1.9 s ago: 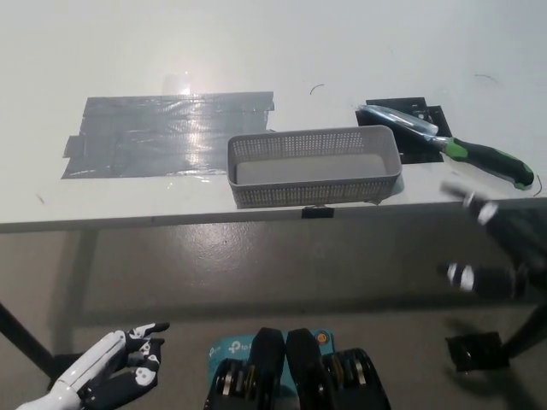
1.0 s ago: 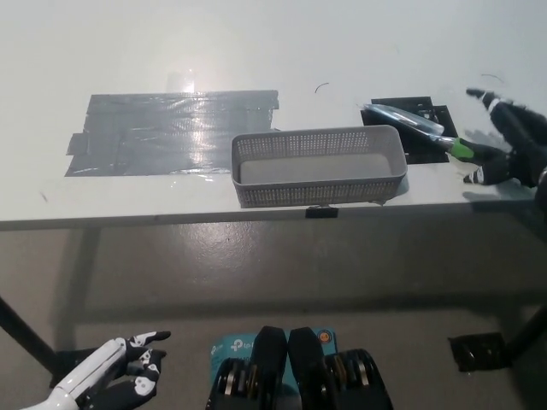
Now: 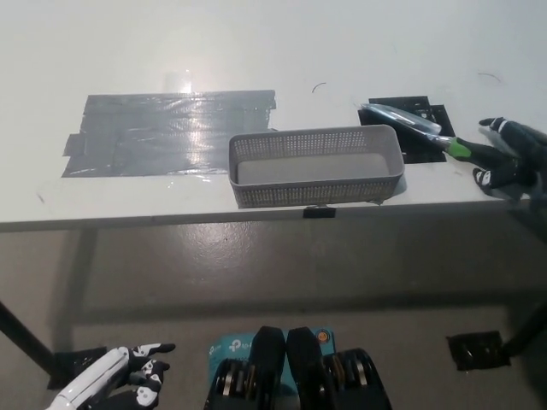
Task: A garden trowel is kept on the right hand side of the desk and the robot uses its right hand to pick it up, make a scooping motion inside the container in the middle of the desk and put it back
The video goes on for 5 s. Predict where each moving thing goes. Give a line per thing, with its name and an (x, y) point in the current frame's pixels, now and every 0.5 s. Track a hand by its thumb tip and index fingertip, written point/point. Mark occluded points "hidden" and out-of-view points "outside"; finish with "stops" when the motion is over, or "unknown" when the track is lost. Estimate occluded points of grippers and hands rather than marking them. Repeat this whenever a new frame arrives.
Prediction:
garden trowel with black and green handle: (445, 143) (439, 143) (437, 145) (438, 137) (458, 129) (507, 119) (489, 131) (474, 108) (471, 74) (454, 42) (433, 56)
left robot hand: (167, 366)/(176, 347) (169, 355)/(179, 338) (171, 357)/(183, 339) (172, 358)/(185, 340) (169, 363)/(183, 345) (163, 366)/(178, 350) (162, 371)/(177, 355) (161, 375)/(176, 360) (160, 379)/(174, 365) (158, 382)/(171, 368) (156, 382)/(169, 369)
right robot hand: (475, 172)/(479, 122) (469, 168)/(464, 137) (475, 166)/(467, 136) (477, 166)/(470, 133) (485, 165)/(483, 130) (534, 149)/(532, 116) (533, 167)/(538, 130) (523, 141)/(521, 107) (521, 106)/(518, 74) (511, 76)/(505, 40) (505, 86)/(493, 48)

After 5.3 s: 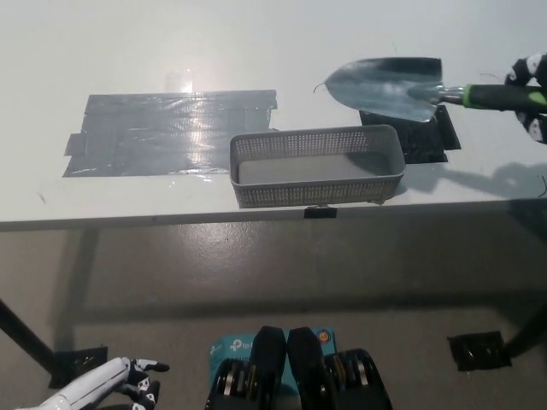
garden trowel with black and green handle: (446, 94) (458, 83) (460, 114) (462, 128) (448, 132) (439, 132) (425, 133) (383, 146) (366, 162) (352, 149) (357, 69)
left robot hand: (157, 382)/(170, 368) (157, 384)/(170, 369) (156, 374)/(169, 359) (157, 369)/(170, 353) (161, 357)/(175, 342) (165, 347)/(179, 332) (167, 346)/(182, 332) (172, 350)/(187, 336) (175, 355)/(191, 342) (182, 363)/(197, 350) (184, 372)/(199, 359)
right robot hand: (521, 116)/(508, 79) (531, 101)/(519, 67) (530, 122)/(512, 92) (530, 134)/(510, 104) (516, 131)/(492, 102) (507, 123)/(478, 98) (492, 123)/(460, 99) (449, 144)/(417, 118) (426, 175)/(403, 144) (415, 167)/(396, 128) (430, 86)/(413, 56)

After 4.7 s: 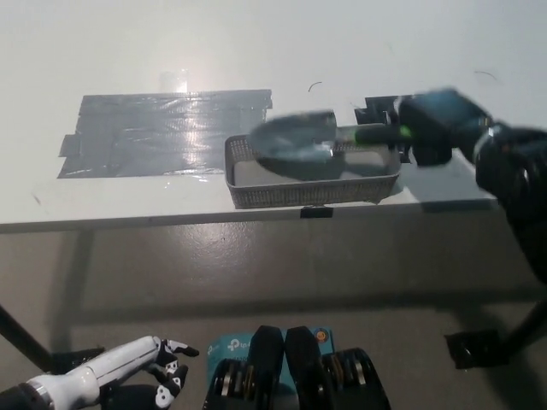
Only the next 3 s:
garden trowel with black and green handle: (347, 136) (363, 25) (437, 46) (475, 101) (457, 139) (457, 149) (457, 149)
left robot hand: (185, 366)/(200, 353) (184, 376)/(199, 363) (176, 403)/(189, 390) (169, 408)/(184, 400) (167, 408)/(181, 398) stops
right robot hand: (414, 155)/(396, 111) (441, 40)/(424, 19) (501, 67)/(489, 36) (524, 133)/(523, 97) (498, 175)/(493, 133) (512, 181)/(489, 114) (541, 130)/(517, 49)

